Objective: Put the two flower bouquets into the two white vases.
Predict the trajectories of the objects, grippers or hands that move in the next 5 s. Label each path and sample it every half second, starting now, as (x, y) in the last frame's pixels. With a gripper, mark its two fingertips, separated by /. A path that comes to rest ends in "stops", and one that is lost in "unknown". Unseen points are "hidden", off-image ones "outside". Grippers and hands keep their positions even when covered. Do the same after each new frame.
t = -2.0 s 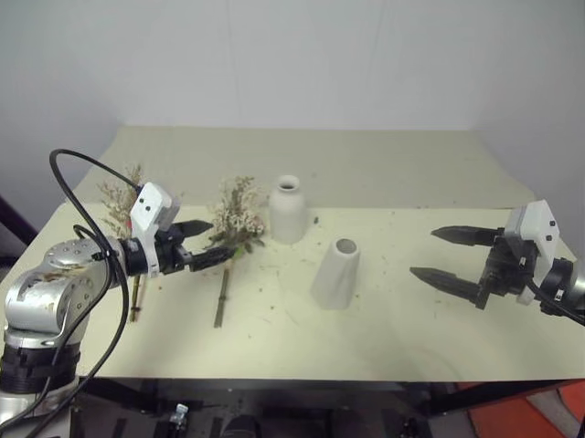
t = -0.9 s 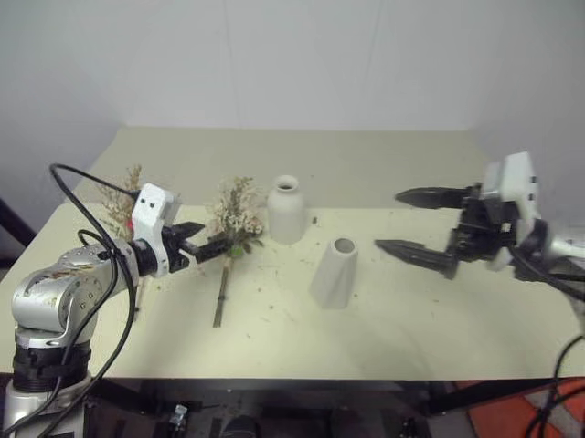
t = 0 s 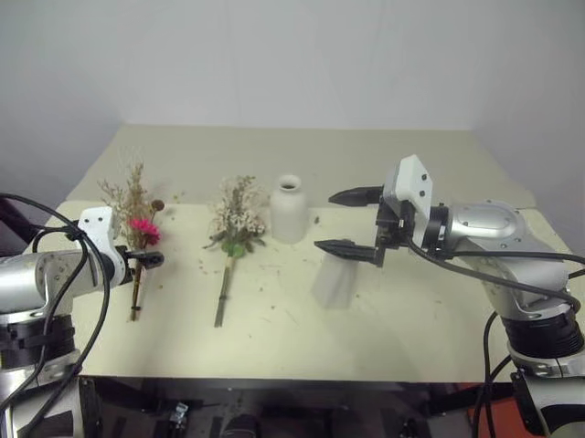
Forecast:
bouquet with bright pink daisies and dried grass: (136, 232) (136, 232) (131, 200) (117, 83) (186, 73) (214, 64) (255, 73) (280, 85) (301, 100) (307, 111) (300, 119)
left gripper: (154, 257)/(164, 259) (155, 261)/(165, 262) (145, 231)/(149, 233) (156, 121)/(161, 118) (230, 108)/(234, 105) (254, 99)/(257, 97) (282, 117)/(286, 115) (290, 131)/(300, 133) (286, 141)/(309, 149) (275, 149)/(304, 162) (237, 156)/(263, 171)
right gripper: (328, 200)/(314, 243) (327, 205)/(313, 247) (328, 201)/(313, 244) (343, 188)/(322, 228) (361, 185)/(332, 223) (368, 189)/(335, 225) (369, 189)/(335, 225) (370, 191)/(336, 226) (372, 191)/(339, 225) stops

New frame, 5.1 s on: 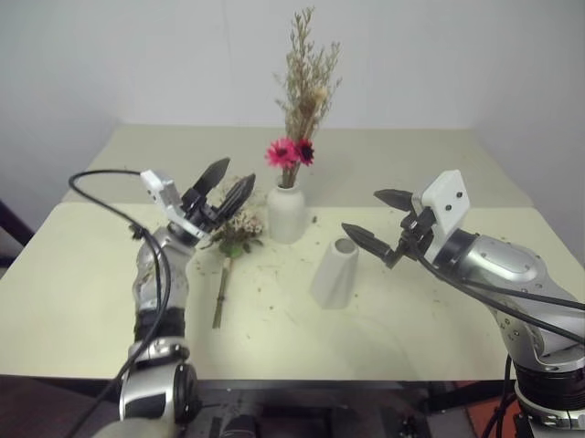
bouquet with pale roses and white flowers: (234, 239) (234, 239) (235, 239) (239, 239) (231, 220) (217, 108) (267, 56) (320, 70) (343, 79) (353, 99) (374, 116)
left gripper: (229, 158)/(255, 173) (208, 236)/(240, 237) (221, 267)/(243, 267) (241, 257)/(255, 261) (234, 246)/(241, 247) (242, 142)/(248, 142) (298, 93)/(303, 93) (344, 114)/(349, 117) (364, 137)/(368, 139) (367, 166)/(372, 169) (382, 187)/(386, 191)
right gripper: (374, 193)/(341, 224) (384, 199)/(356, 233) (382, 202)/(359, 240) (378, 202)/(354, 240) (380, 203)/(355, 241) (393, 210)/(369, 248) (417, 225)/(390, 262) (434, 238)/(402, 272) (442, 244)/(408, 277) (440, 241)/(405, 274) (444, 240)/(407, 271)

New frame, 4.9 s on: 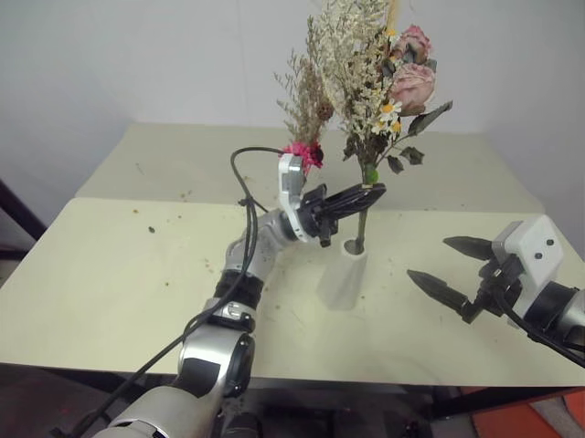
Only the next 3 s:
bouquet with pale roses and white flowers: (373, 113) (381, 128) (369, 149) (351, 170) (357, 172) stops
left gripper: (382, 184)/(386, 188) (383, 199)/(386, 203) (375, 207)/(380, 227) (347, 214)/(350, 251) (284, 210)/(286, 251) (208, 193)/(223, 238) (168, 172)/(190, 219)
right gripper: (443, 240)/(407, 271) (446, 239)/(409, 268) (441, 242)/(407, 272) (437, 250)/(406, 283) (455, 255)/(426, 290) (490, 251)/(463, 289) (516, 241)/(489, 279)

